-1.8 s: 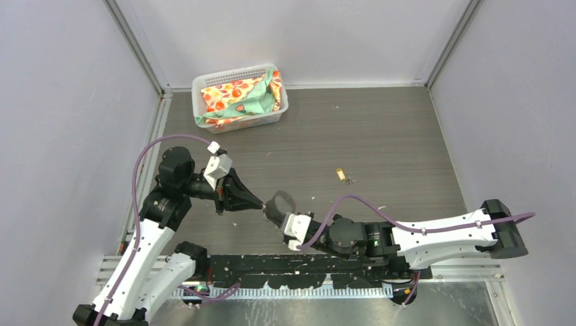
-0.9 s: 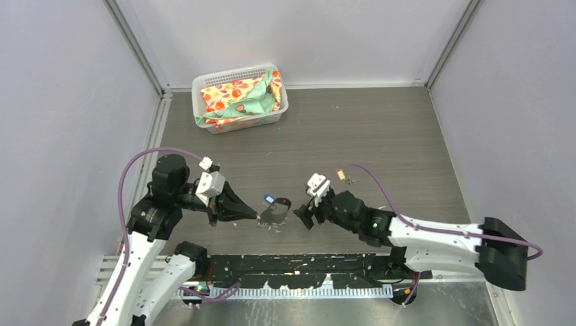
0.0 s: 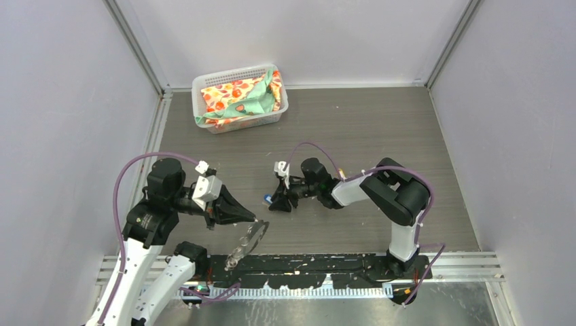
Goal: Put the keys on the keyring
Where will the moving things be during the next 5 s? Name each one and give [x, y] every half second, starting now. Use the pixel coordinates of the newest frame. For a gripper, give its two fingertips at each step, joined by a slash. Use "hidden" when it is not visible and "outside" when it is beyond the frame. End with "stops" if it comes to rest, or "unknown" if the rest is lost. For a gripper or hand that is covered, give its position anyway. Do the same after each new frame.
metal keyring holder with rings: [248, 241] [265, 224] [263, 227] [261, 229] [258, 230] [254, 219] [271, 219] [269, 217] [260, 224] stops
key with blue tag: [268, 199] [270, 199] [271, 200] [272, 201] [272, 201] hidden hidden [299, 209] [299, 205] [307, 200] [307, 200]
robot's left gripper: [255, 216]/[255, 216] [255, 214]/[255, 215] [256, 213]/[256, 214] [257, 212]/[257, 212] [257, 209]/[257, 210] [256, 209]/[256, 210] [257, 208]/[257, 208] stops
robot's right gripper: [269, 208]/[270, 201] [269, 206]/[269, 206] [283, 205]/[283, 205] [292, 184]/[313, 170] [285, 198]/[306, 192] [268, 200]/[288, 194] [300, 209]/[315, 202] [304, 225]/[309, 223] [301, 216]/[303, 216] [316, 204]/[319, 203] [315, 197]/[334, 190]

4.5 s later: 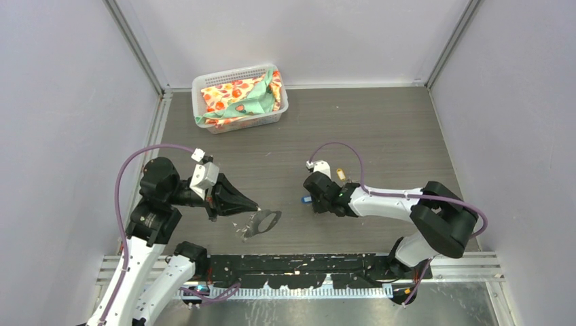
metal keyring holder with rings: [261, 222] [260, 222] [267, 212] [267, 217] [264, 222] [264, 220] [263, 222] [264, 219] stops
key with blue tag: [307, 200] [307, 200] hidden [303, 198] [305, 200] [306, 198] [309, 197] [305, 200] [294, 211] [288, 221] [288, 221]
robot's right gripper: [316, 204]/[318, 204] [316, 198]/[334, 192] [314, 211]/[325, 203] [312, 205]/[318, 200] [312, 201]/[317, 197] [314, 199]/[316, 196] [314, 195]/[314, 195] [306, 193]/[306, 193] [295, 203]/[295, 203] [296, 210]/[296, 210] [290, 219]/[298, 210]

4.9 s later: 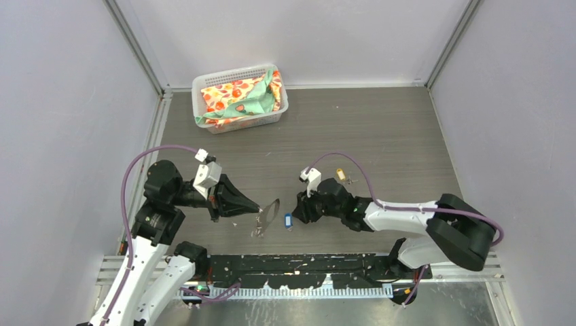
metal keyring holder with rings: [267, 217] [266, 218] [266, 218] [267, 217] [267, 216] [268, 215] [265, 222] [265, 218] [269, 201] [271, 198] [272, 196]
key with blue tag: [288, 221] [288, 221] hidden hidden hidden [301, 208] [300, 195] [287, 203] [272, 200] [270, 191] [273, 188]
robot's left gripper: [259, 206]/[259, 207] [258, 207]/[258, 208] [256, 207]/[256, 208] [257, 207]/[257, 207] [257, 205]/[257, 206] [259, 204]/[259, 204] [259, 207]/[259, 208] [261, 204]/[261, 204] [263, 188]/[263, 188] [263, 186]/[263, 186] [263, 181]/[263, 181]
robot's right gripper: [293, 214]/[299, 209] [294, 219]/[302, 195] [287, 232]/[293, 213] [290, 227]/[293, 222] [294, 213]/[294, 213] [302, 207]/[302, 207] [301, 190]/[301, 190] [287, 196]/[287, 196] [273, 195]/[273, 195] [272, 186]/[272, 186] [276, 184]/[276, 184]

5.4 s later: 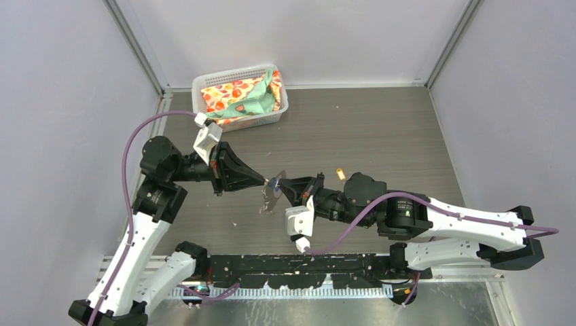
metal keyring holder with rings: [273, 192] [271, 192] [271, 196] [270, 195] [268, 193] [270, 196] [269, 200] [267, 204] [265, 208] [265, 209] [269, 213]
robot's left gripper: [264, 179]/[264, 180] [264, 179]/[264, 179] [264, 179]/[264, 179] [264, 177]/[264, 178] [264, 179]/[264, 180] [264, 182]/[264, 183] [264, 187]/[264, 188] [264, 191]/[264, 191] [266, 193]/[266, 193] [266, 191]/[266, 192] [266, 197]/[266, 197]
robot's right gripper: [278, 182]/[278, 182] [277, 181]/[277, 181] [275, 180]/[275, 180] [275, 180]/[275, 180] [273, 180]/[273, 180] [273, 182]/[273, 182] [271, 183]/[271, 183] stops

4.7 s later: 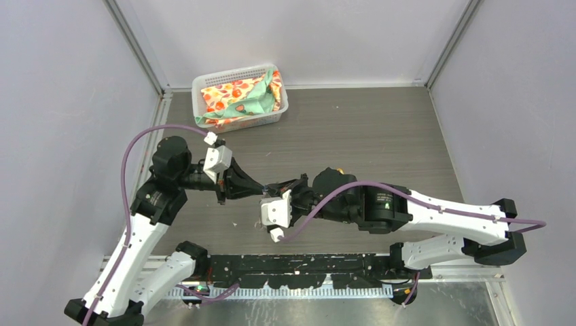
metal keyring holder with rings: [265, 209] [272, 214] [268, 217] [271, 212] [277, 195] [277, 188] [275, 186] [274, 184] stops
key with blue tag: [265, 191] hidden hidden hidden [275, 177] [275, 175] [273, 172] stops
robot's left gripper: [265, 191]/[265, 191] [266, 197]/[266, 197] [267, 200]/[267, 201] [270, 193]/[270, 193] [272, 175]/[272, 175] [270, 168]/[270, 168] [268, 164]/[268, 164] stops
robot's right gripper: [268, 185]/[268, 185] [269, 187]/[269, 185] [271, 194]/[270, 186] [277, 179]/[277, 166] [291, 157]/[298, 136] [279, 165]/[286, 146] [269, 164]/[275, 151] [270, 164]/[274, 156] [271, 165]/[274, 158] [272, 160]/[273, 157] [272, 157]/[272, 157]

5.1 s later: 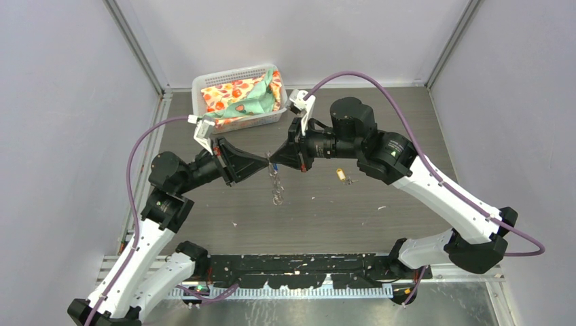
metal keyring holder with rings: [275, 181] [283, 185] [295, 197] [285, 209] [275, 221] [274, 224] [279, 224] [283, 226] [280, 221] [277, 213] [281, 210]
key with blue tag: [275, 169] [283, 175] [286, 187] [276, 194] [273, 207] [274, 211] [273, 212] [273, 213] [283, 211] [272, 194] [274, 190]
robot's left gripper: [267, 160]/[267, 160] [265, 163]/[267, 166] [261, 173]/[262, 182] [269, 179]/[268, 191] [270, 189]/[268, 199] [269, 199]/[267, 204] [270, 194]/[267, 208] [272, 205]/[271, 209] [269, 206]/[269, 207] [267, 197]/[267, 198] [267, 194]/[267, 195]
robot's right gripper: [272, 157]/[272, 157] [278, 162]/[278, 162] [287, 184]/[287, 184] [278, 194]/[278, 194] [272, 204]/[272, 204] [273, 205]/[273, 205] [273, 206]/[273, 206] [271, 209]/[271, 209] [277, 203]/[277, 203] [276, 192]/[276, 192] [277, 189]/[277, 189]

